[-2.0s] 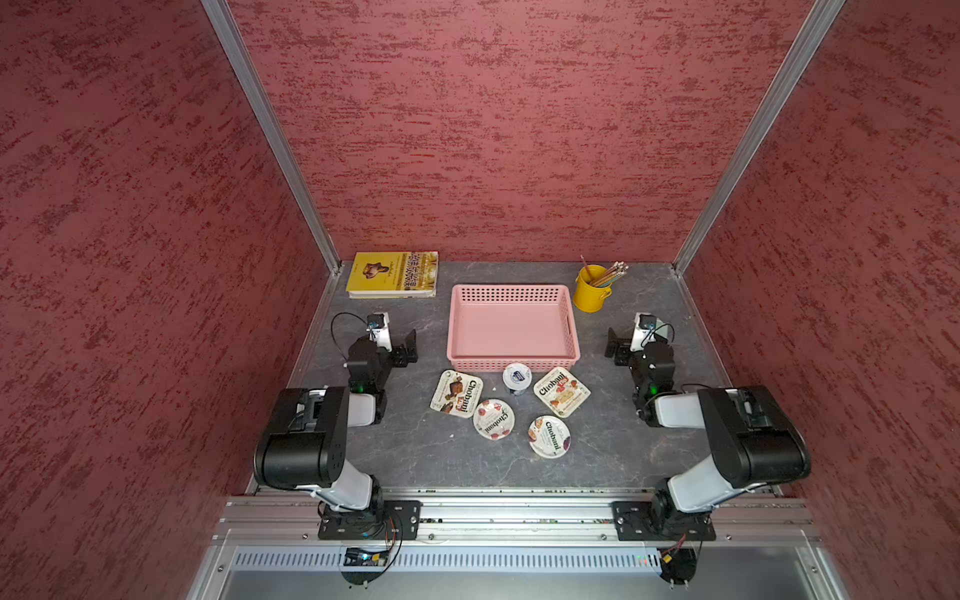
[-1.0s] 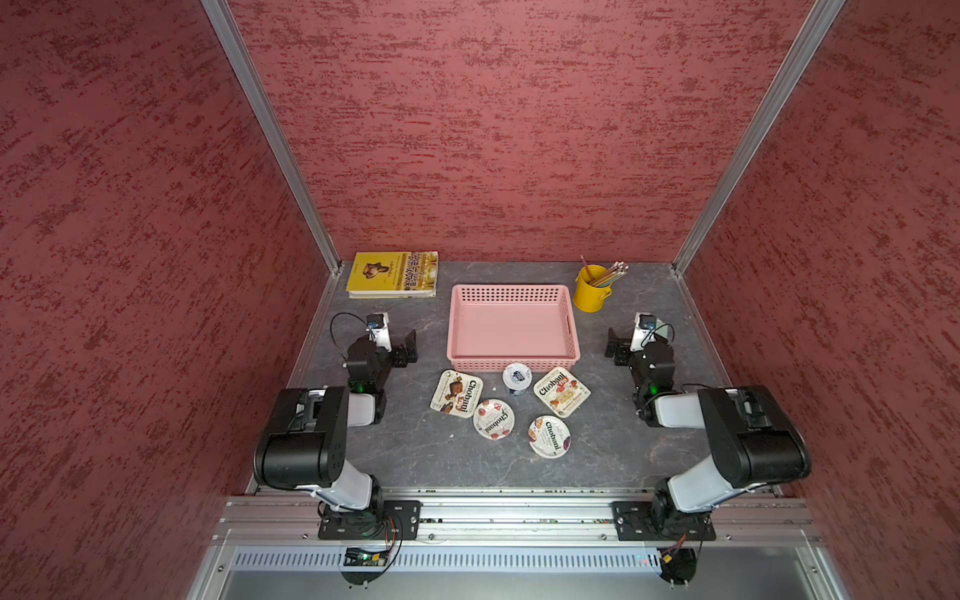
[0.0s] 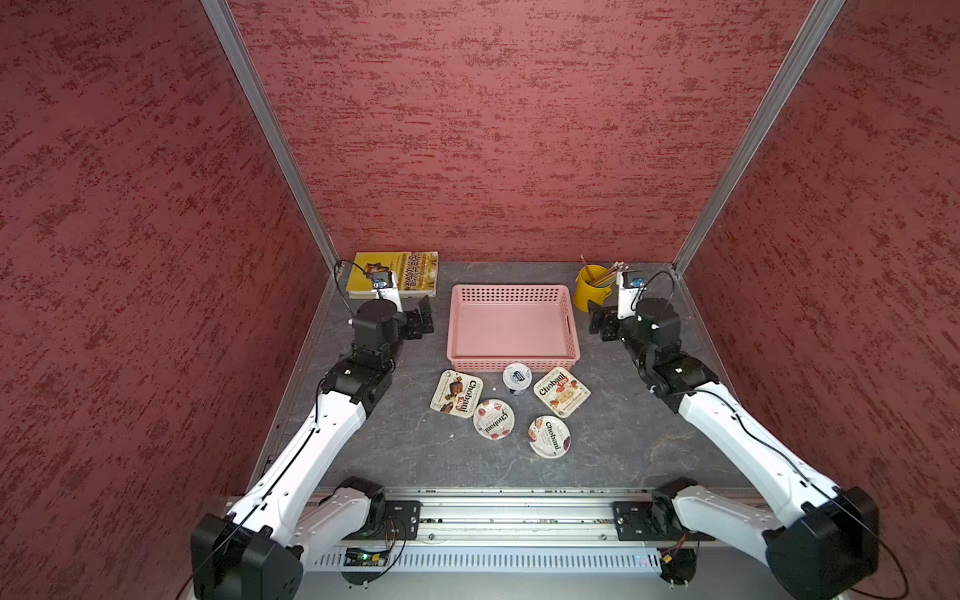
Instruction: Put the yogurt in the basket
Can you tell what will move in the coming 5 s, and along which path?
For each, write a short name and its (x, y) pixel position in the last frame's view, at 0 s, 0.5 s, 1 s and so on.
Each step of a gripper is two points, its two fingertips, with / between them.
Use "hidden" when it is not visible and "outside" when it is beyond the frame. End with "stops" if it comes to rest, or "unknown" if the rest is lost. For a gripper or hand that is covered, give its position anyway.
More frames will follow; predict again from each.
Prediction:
robot's left gripper: (383, 301)/(426, 298) (445, 358)/(483, 367) (494, 409)/(517, 450) (496, 414)/(516, 461) (493, 409)/(515, 453) (466, 395)/(496, 431) (462, 391)/(493, 424) (469, 394)/(498, 428) stops
robot's right gripper: (590, 303)/(627, 299) (582, 365)/(615, 368) (577, 389)/(606, 399) (583, 389)/(603, 401) (580, 387)/(595, 395) (578, 386)/(592, 394) (576, 386)/(588, 393) (577, 387)/(585, 391) (580, 389)/(580, 389) (581, 388)/(581, 388) (591, 388)/(591, 388)

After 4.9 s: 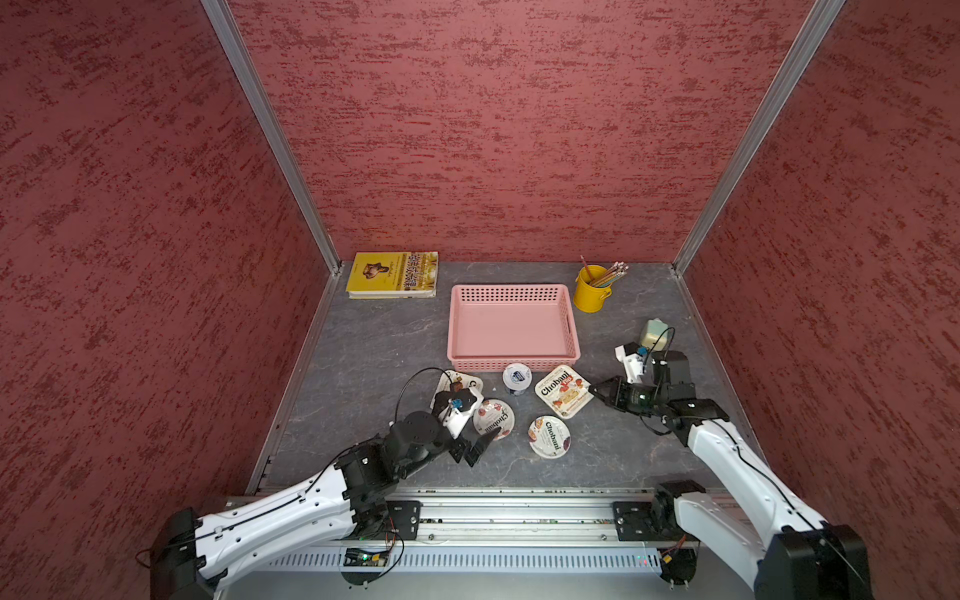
square Chobani yogurt with orange label: (564, 391) (558, 348) (526, 321) (485, 314) (476, 309) stops
robot's left gripper: (471, 395)/(499, 429) (469, 389)/(499, 421) (465, 383)/(497, 412) (457, 373)/(492, 400) (454, 370)/(489, 395) (455, 371)/(490, 398) stops
robot's right gripper: (590, 389)/(590, 389) (588, 343)/(588, 343) (553, 315)/(553, 315) (504, 308)/(504, 308) (500, 306)/(500, 306) (500, 314)/(500, 314) stops

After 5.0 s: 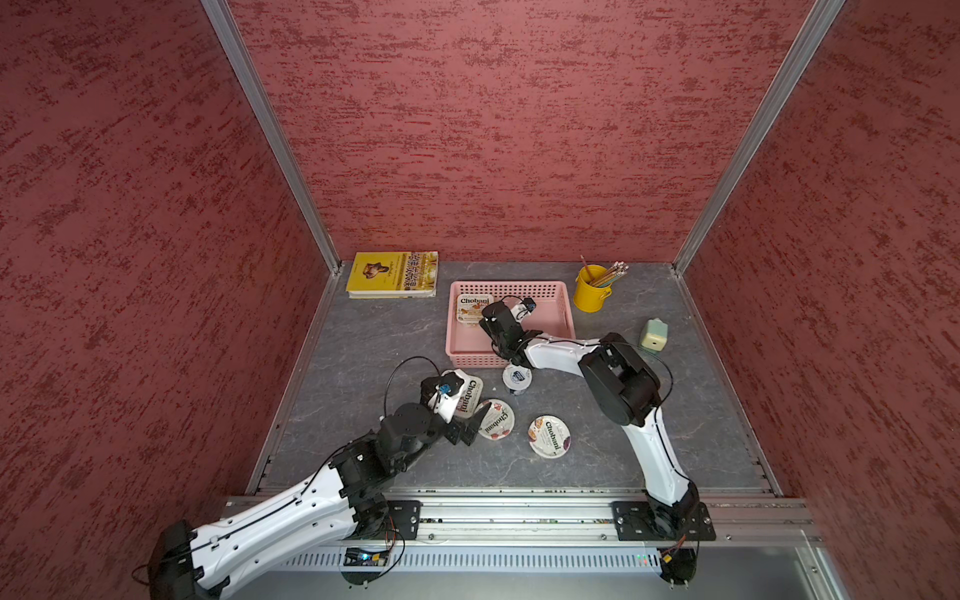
robot's left gripper: (456, 376)/(490, 404) (456, 376)/(489, 404) (456, 378)/(489, 406) (464, 381)/(496, 412) (472, 386)/(503, 420) (470, 387)/(502, 421) stops
robot's right gripper: (494, 316)/(495, 317) (488, 313)/(498, 324) (495, 297)/(506, 309) (538, 321)/(550, 330) (538, 362)/(545, 367) (532, 366)/(539, 370) (532, 371)/(538, 375) (527, 371)/(532, 375) (525, 374)/(528, 376) (526, 374)/(526, 374) (529, 361)/(530, 362)

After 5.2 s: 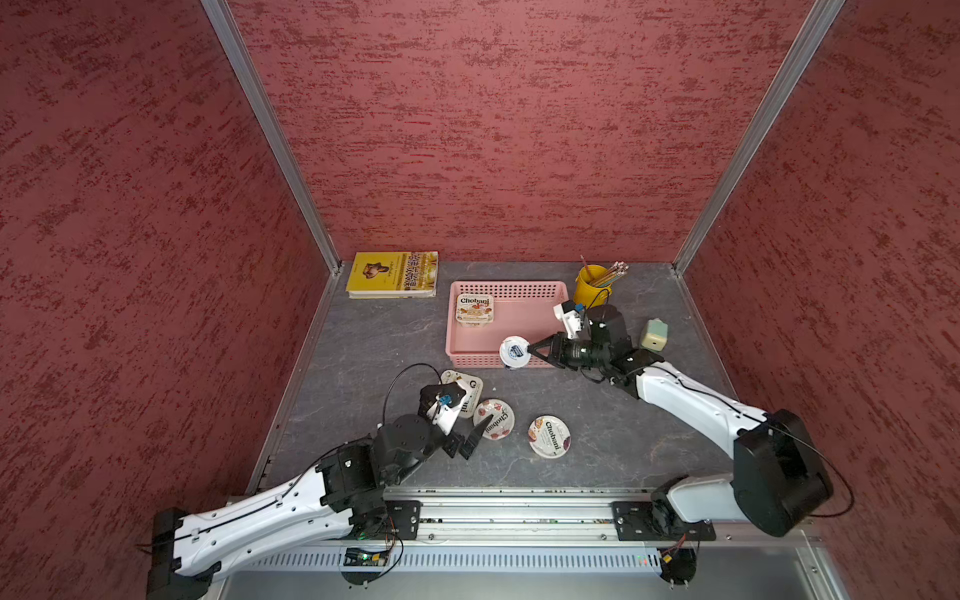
small white and blue yogurt cup: (514, 354) (489, 330) (475, 333) stops
robot's left gripper: (458, 385)/(491, 417) (452, 383)/(486, 414) (445, 380)/(481, 410) (445, 380)/(480, 409) (444, 380)/(480, 409) (444, 380)/(480, 409) (444, 380)/(480, 409) (444, 380)/(480, 409) (443, 380)/(479, 408) (435, 380)/(473, 403) (425, 379)/(465, 397)
robot's right gripper: (528, 350)/(529, 350) (503, 325)/(504, 325) (488, 329)/(488, 329) (484, 329)/(485, 329) (482, 329)/(483, 330) (483, 330)/(483, 330) (481, 329)/(486, 332) (484, 326)/(490, 329) (500, 335)/(508, 336) (489, 371)/(497, 371) (481, 385)/(489, 385)

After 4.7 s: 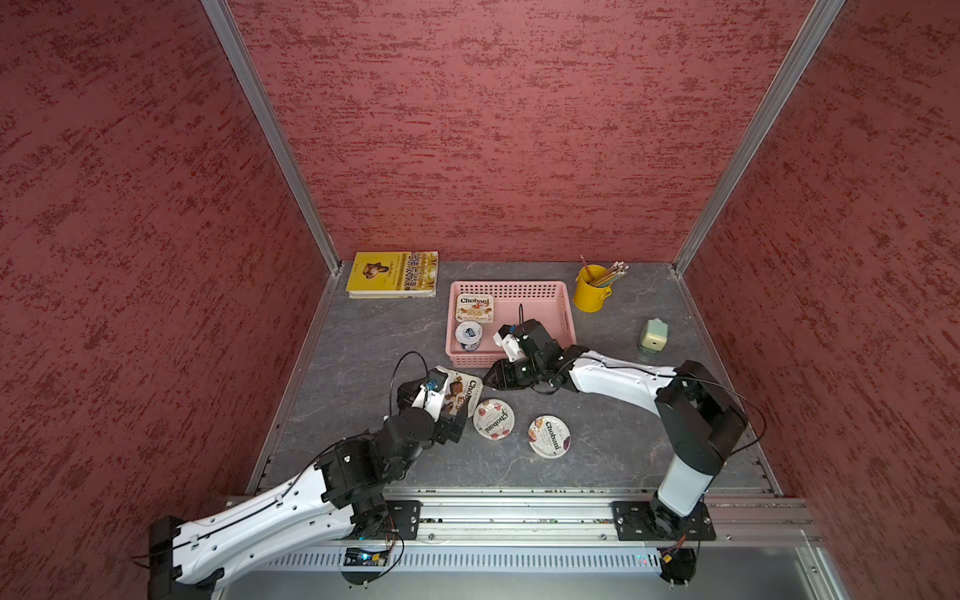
square Chobani yogurt with brown label: (458, 393) (458, 393) (458, 393) (457, 395) (456, 396) (454, 395) (452, 389) (460, 373) (484, 338) (512, 314) (526, 311)
robot's right gripper: (484, 382)/(492, 381) (479, 385)/(488, 385) (476, 384)/(484, 383) (477, 382)/(480, 382) (476, 381)/(476, 381) (472, 379)/(473, 379) (470, 374)/(470, 374) (474, 358)/(474, 358) (507, 316)/(507, 316) (532, 301)/(532, 302) (553, 303)/(553, 303)

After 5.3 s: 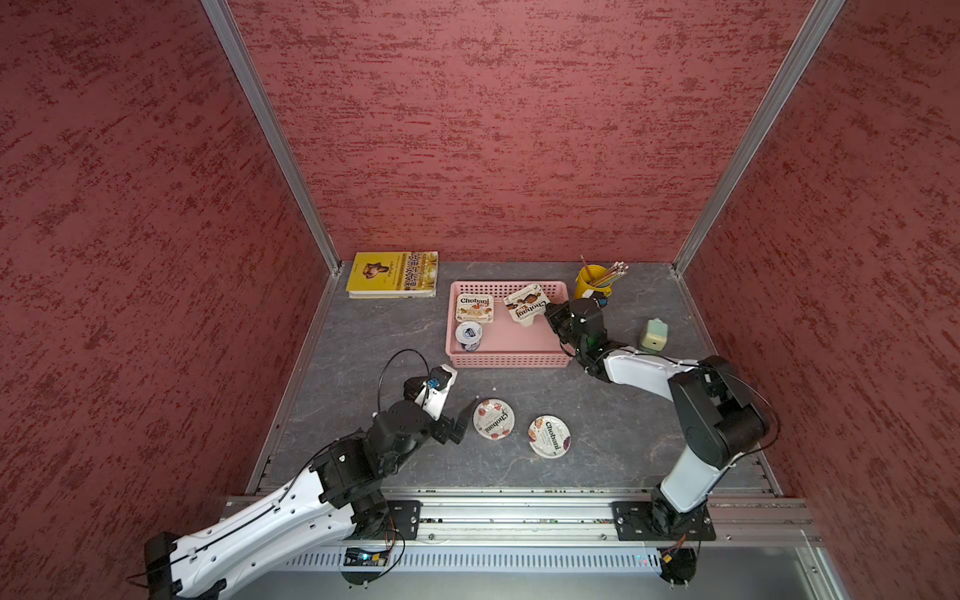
robot's right gripper: (549, 305)/(549, 306) (540, 305)/(540, 305) (536, 314)/(536, 314) (535, 306)/(535, 307) (534, 311)/(534, 311) (531, 315)/(531, 315) (530, 317)/(532, 323) (527, 310)/(530, 320) (536, 294)/(540, 306) (545, 289)/(555, 297) (514, 351)/(521, 351)

